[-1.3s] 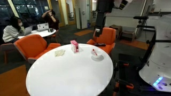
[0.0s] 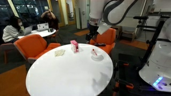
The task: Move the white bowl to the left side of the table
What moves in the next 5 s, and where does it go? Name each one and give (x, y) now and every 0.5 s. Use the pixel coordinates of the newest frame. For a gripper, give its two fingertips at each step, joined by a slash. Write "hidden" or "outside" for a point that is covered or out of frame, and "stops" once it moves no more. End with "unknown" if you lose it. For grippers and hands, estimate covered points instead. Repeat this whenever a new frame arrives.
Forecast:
white bowl: (96, 54) (96, 54) (96, 54) (96, 54) (96, 54) (94, 54) (91, 53) (88, 55) (85, 60) (86, 61) (86, 61)
red and white marker: (95, 52) (95, 52) (95, 52) (95, 52) (95, 52) (92, 52) (90, 52) (87, 54) (84, 59) (84, 60) (84, 60)
gripper: (94, 39)/(89, 43) (92, 45)/(87, 50) (93, 50)/(87, 55) (94, 52)/(89, 56) (94, 54)/(89, 58) (93, 55)/(91, 57) (91, 55)/(90, 56) (83, 57)/(83, 57) (82, 62)/(81, 63) (83, 64)/(83, 65) (83, 63)/(81, 65)

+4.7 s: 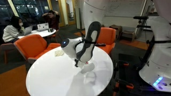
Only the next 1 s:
gripper: (83, 64)/(83, 65) (82, 61)/(79, 65) (78, 52)/(71, 58)

